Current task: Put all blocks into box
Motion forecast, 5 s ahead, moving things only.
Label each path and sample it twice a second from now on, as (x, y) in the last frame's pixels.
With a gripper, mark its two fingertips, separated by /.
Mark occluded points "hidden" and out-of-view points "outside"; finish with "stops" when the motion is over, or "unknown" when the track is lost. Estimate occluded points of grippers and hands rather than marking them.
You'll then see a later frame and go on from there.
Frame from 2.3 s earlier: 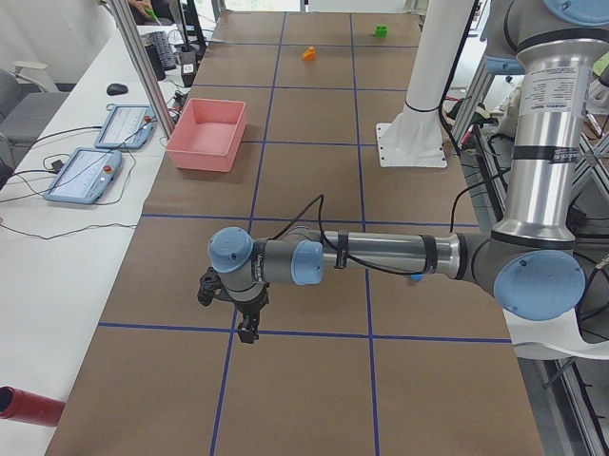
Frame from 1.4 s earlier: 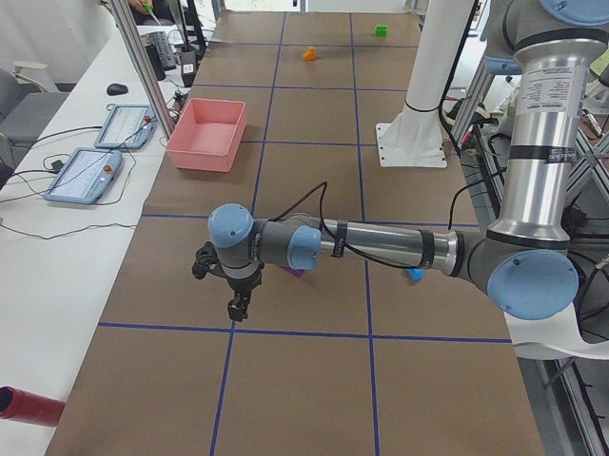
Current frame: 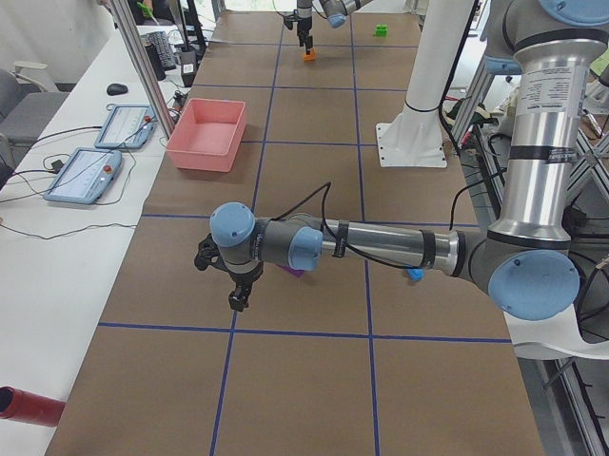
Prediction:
orange block: (308, 54) (308, 54) (300, 45) (292, 36) (278, 39) (262, 47) (246, 55) (238, 68) (230, 80) (224, 96) (227, 120)
robot's left gripper: (245, 304)/(259, 274) (245, 305)/(259, 274) (245, 304)/(259, 273) (239, 294)/(254, 265) (262, 269)/(275, 244) (276, 264)/(287, 240) (277, 272)/(289, 250) (284, 273)/(295, 252) (289, 273)/(299, 255) (293, 269)/(297, 261) (293, 263)/(298, 255)
robot's right gripper: (311, 57)/(305, 49) (314, 58)/(310, 53) (312, 56)/(310, 54) (299, 40)/(298, 38) (280, 30)/(280, 28) (267, 39)/(268, 37) (250, 57)/(252, 55) (239, 72)/(241, 69) (229, 87)/(231, 84) (225, 102)/(227, 98) (220, 102)/(222, 98)

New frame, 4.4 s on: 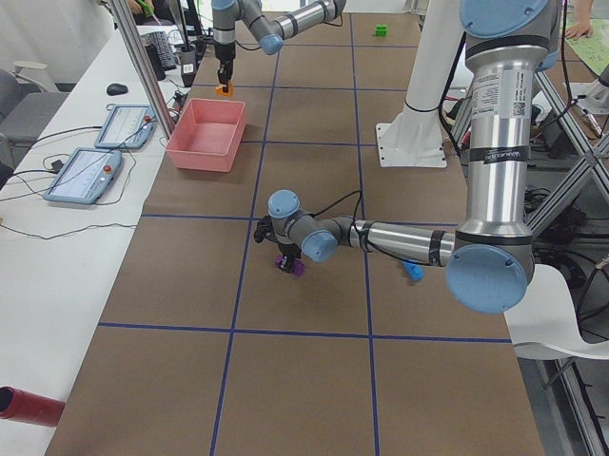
orange block: (224, 89) (226, 114) (227, 127) (226, 133) (225, 140) stops
purple block: (290, 265) (291, 259) (275, 224) (250, 174) (225, 124) (224, 107) (225, 98) (224, 96) (222, 94) (219, 90) (215, 90)
robot's left gripper: (291, 271)/(298, 258) (293, 266)/(297, 258) (286, 248)/(290, 239) (251, 185)/(253, 175) (231, 129)/(230, 120) (233, 109)/(231, 101) (233, 102)/(232, 94) (233, 101)/(231, 92) (230, 101)/(229, 93) (229, 100)/(228, 92) (223, 91)/(221, 83)
robot's right gripper: (226, 98)/(228, 95) (222, 104)/(223, 100) (212, 92)/(217, 84) (219, 68)/(223, 59) (232, 85)/(231, 73) (231, 97)/(230, 85) (231, 101)/(229, 90) (230, 104)/(228, 93) (228, 106)/(227, 96) (229, 108)/(228, 102) (224, 102)/(224, 98)

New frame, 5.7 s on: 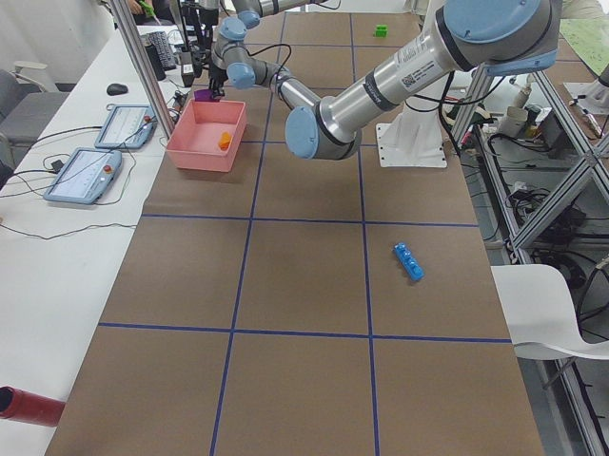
purple block: (207, 95) (200, 128) (197, 139) stops
robot's left gripper: (211, 102)/(210, 95) (203, 114)/(201, 104) (206, 125)/(203, 104) (201, 175)/(202, 150) (261, 222)/(264, 195) (325, 234)/(330, 209) (355, 237)/(365, 216) (375, 243)/(389, 225) (388, 251)/(404, 235) (392, 259)/(408, 243) (402, 261)/(418, 245)
robot's right gripper: (209, 55)/(210, 52) (212, 42)/(213, 40) (214, 64)/(215, 61) (211, 94)/(212, 90) (214, 110)/(214, 105) (214, 110)/(215, 99) (213, 91)/(216, 81) (224, 69)/(227, 60) (242, 53)/(243, 43) (262, 40)/(262, 29) (269, 40)/(270, 29)

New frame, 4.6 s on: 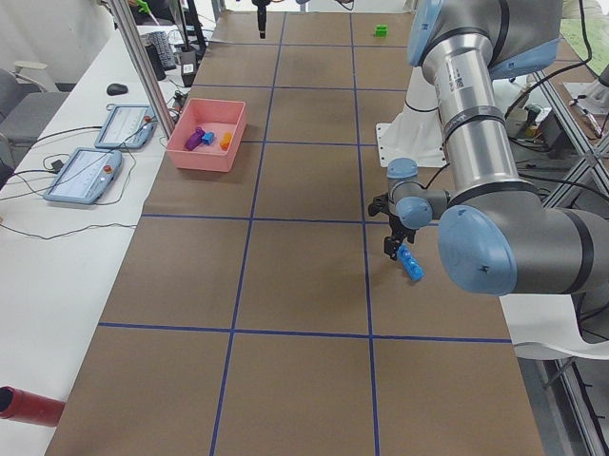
long blue block: (408, 262) (409, 262) (409, 261) (409, 261) (409, 257) (406, 241) (378, 214) (344, 185) (310, 156) (278, 130) (246, 105)
robot's left gripper: (394, 260)/(410, 244) (405, 261)/(421, 245) (406, 261)/(422, 246) (404, 267)/(419, 251) (406, 260)/(413, 252) (402, 241)/(406, 235) (386, 207)/(389, 200) (346, 180)/(348, 172) (297, 150)/(299, 143) (253, 116)/(253, 109) (232, 93)/(231, 87)
robot's right gripper: (265, 40)/(265, 29) (270, 39)/(270, 28) (270, 35)/(270, 24) (269, 34)/(270, 23) (269, 34)/(270, 23) (269, 28)/(269, 18) (288, 18)/(286, 8) (313, 15)/(309, 6) (336, 18)/(332, 9) (356, 21)/(352, 12) (371, 26)/(367, 19)

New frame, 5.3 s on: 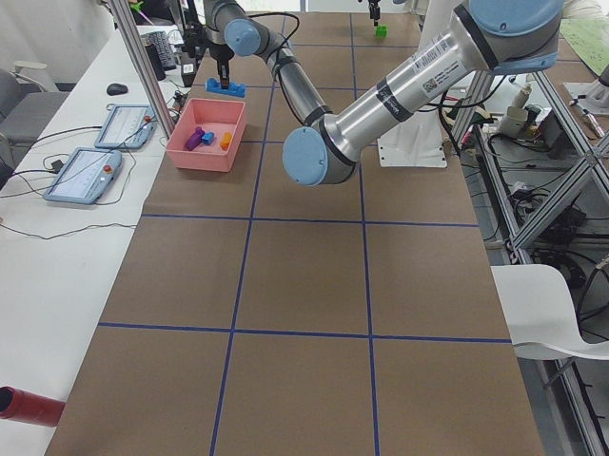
long blue block: (226, 88) (224, 87) (223, 86) (222, 85) (221, 81) (220, 79) (220, 79) (214, 82) (209, 88) (206, 115) (202, 142)
robot's left gripper: (225, 89)/(224, 83) (224, 88)/(223, 81) (224, 88)/(224, 81) (223, 86)/(222, 80) (219, 82)/(219, 75) (220, 80)/(219, 73) (220, 80)/(219, 73) (219, 82)/(218, 75) (212, 87)/(210, 81) (206, 103)/(204, 96) (210, 109)/(205, 90)
robot's right gripper: (377, 28)/(374, 21) (380, 29)/(376, 23) (381, 30)/(378, 25) (381, 31)/(378, 26) (379, 32)/(376, 28) (381, 33)/(378, 28) (383, 34)/(381, 31) (381, 35)/(380, 34) (380, 35)/(379, 34) (378, 34)/(377, 34) (374, 33)/(373, 33)

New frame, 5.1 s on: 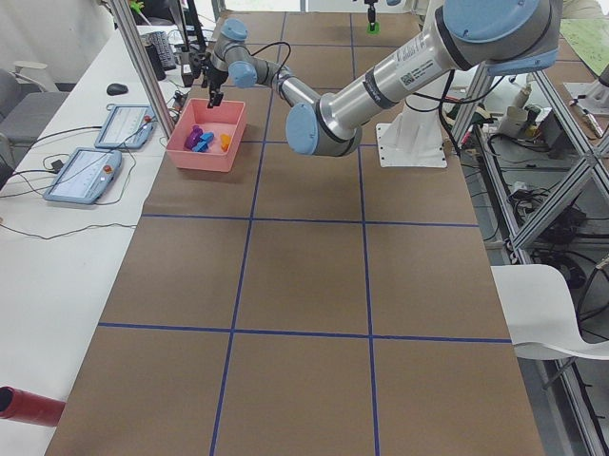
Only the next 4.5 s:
green block: (373, 28) (362, 25) (329, 20) (296, 21) (267, 36) (239, 52) (214, 70) (206, 96) (218, 116) (227, 130)
robot's left gripper: (210, 109)/(205, 90) (224, 111)/(219, 95) (238, 126)/(234, 109) (253, 141)/(250, 124) (269, 176)/(271, 158) (274, 199)/(278, 182) (266, 217)/(275, 201) (255, 235)/(263, 217) (238, 245)/(250, 226) (234, 259)/(248, 238)
robot's right gripper: (373, 32)/(372, 32) (359, 29)/(359, 29) (333, 27)/(333, 26) (292, 18)/(292, 17) (256, 36)/(256, 33) (222, 63)/(224, 60) (204, 85)/(206, 81) (202, 97)/(205, 91) (209, 80)/(211, 69) (243, 53)/(241, 41)

